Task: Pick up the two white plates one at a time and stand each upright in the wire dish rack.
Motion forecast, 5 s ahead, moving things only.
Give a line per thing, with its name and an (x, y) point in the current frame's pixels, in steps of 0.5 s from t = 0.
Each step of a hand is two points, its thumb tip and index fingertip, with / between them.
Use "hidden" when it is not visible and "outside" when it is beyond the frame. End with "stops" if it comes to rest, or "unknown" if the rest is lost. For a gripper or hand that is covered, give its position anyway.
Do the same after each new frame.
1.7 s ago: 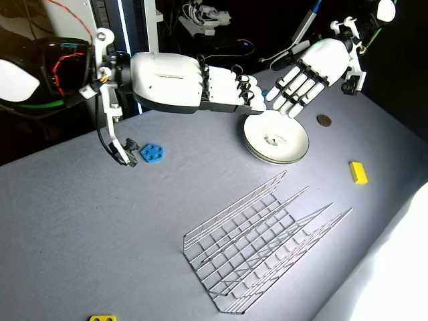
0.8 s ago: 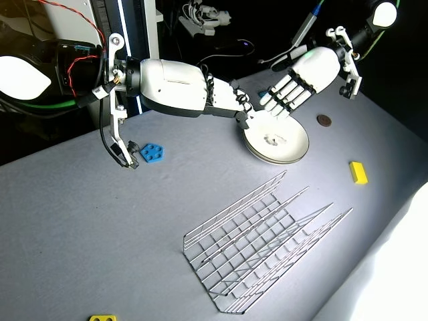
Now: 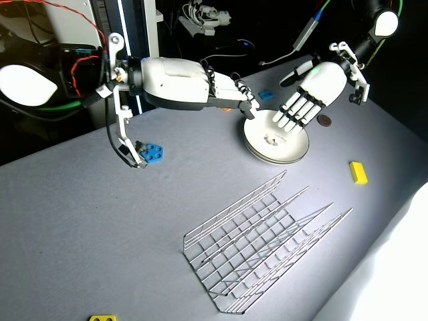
white plate: (276, 136) (276, 136) (276, 136) (274, 136) (266, 137) (264, 137) (263, 137) (262, 136) (265, 132) (271, 124) (284, 107)
left robot hand: (204, 94)/(249, 100) (206, 105)/(252, 109) (208, 117)/(255, 116) (209, 133)/(259, 120) (211, 151)/(263, 124) (227, 154)/(274, 128) (236, 156)/(274, 133) (240, 156)/(267, 137) (247, 145)/(271, 130) (256, 130)/(279, 119) (269, 110)/(294, 105)
right robot hand: (281, 85)/(274, 121) (283, 88)/(277, 123) (284, 90)/(278, 125) (278, 92)/(272, 126) (268, 96)/(263, 129) (265, 99)/(260, 133) (263, 99)/(260, 135) (263, 98)/(261, 134) (271, 88)/(275, 123) (281, 77)/(290, 113) (291, 72)/(296, 110)

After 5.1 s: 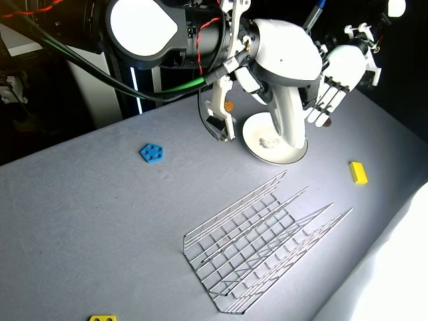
white plate: (288, 102) (302, 89) (314, 99) (316, 118) (312, 141) (311, 177) (298, 188) (289, 205) (279, 220) (269, 235) (261, 246)
left robot hand: (273, 105)/(298, 100) (286, 91)/(312, 88) (297, 98)/(325, 94) (300, 114)/(328, 111) (296, 135)/(326, 133) (294, 169)/(328, 167) (283, 179)/(316, 179) (276, 193)/(308, 197) (269, 207)/(299, 214) (262, 221)/(291, 232) (255, 232)/(283, 243)
right robot hand: (292, 74)/(297, 111) (289, 79)/(294, 114) (288, 85)/(290, 119) (288, 88)/(290, 123) (288, 89)/(291, 126) stops

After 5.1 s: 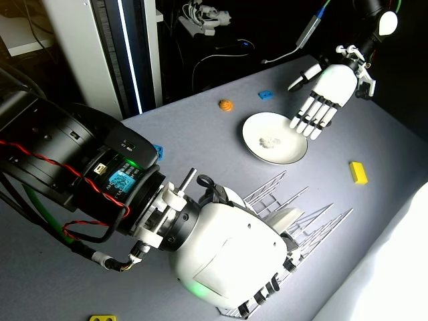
white plate: (275, 138) (275, 138) (275, 138) (275, 138) hidden (280, 135) (282, 132) stops
left robot hand: (254, 233)/(282, 245) (261, 221)/(291, 251) (264, 212)/(301, 261) (276, 196)/(321, 257) (278, 150)/(349, 174) (265, 141)/(339, 122) (245, 139)/(312, 116) (240, 140)/(294, 119) (252, 143)/(303, 124) (259, 148)/(306, 131) (265, 144)/(294, 134)

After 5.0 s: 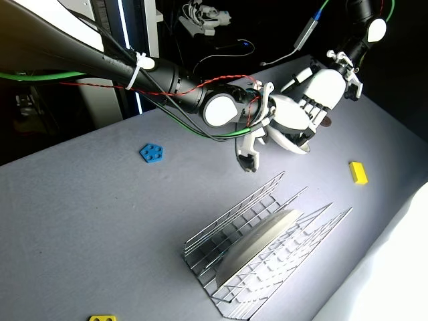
white plate: (282, 130) (280, 130) (276, 133) (274, 133) (281, 128) (289, 124) (303, 112) (320, 96) (327, 102) (320, 123) (312, 134)
left robot hand: (265, 144)/(294, 134) (265, 142)/(290, 134) (261, 140)/(285, 132) (261, 132)/(287, 129) (267, 123)/(294, 125) (276, 115)/(303, 121) (288, 104)/(316, 107) (304, 91)/(332, 92) (311, 97)/(340, 98) (305, 116)/(334, 118) (298, 126)/(328, 128)
right robot hand: (281, 92)/(284, 128) (280, 91)/(286, 126) (293, 85)/(304, 124) (299, 74)/(310, 113) (304, 64)/(315, 107) (311, 60)/(319, 106) (313, 62)/(323, 107) (312, 65)/(323, 108) (311, 67)/(323, 109) stops

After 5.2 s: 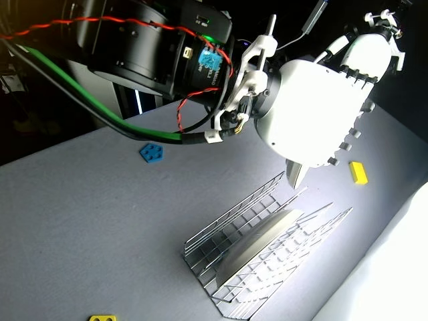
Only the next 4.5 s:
white plate: (258, 249) (258, 249) (258, 249) (257, 251) (251, 258) (253, 261) (252, 260) (249, 257) stops
white plate: (310, 135) (298, 163) (298, 174) (293, 186) (288, 190) (285, 193) (284, 193) stops
left robot hand: (296, 127)/(326, 129) (284, 153)/(314, 159) (285, 163)/(314, 169) (281, 174)/(310, 182) (277, 179)/(305, 187) (273, 179)/(303, 191) (269, 175)/(307, 194) (266, 172)/(315, 196) (266, 169)/(327, 197) (267, 144)/(346, 171)

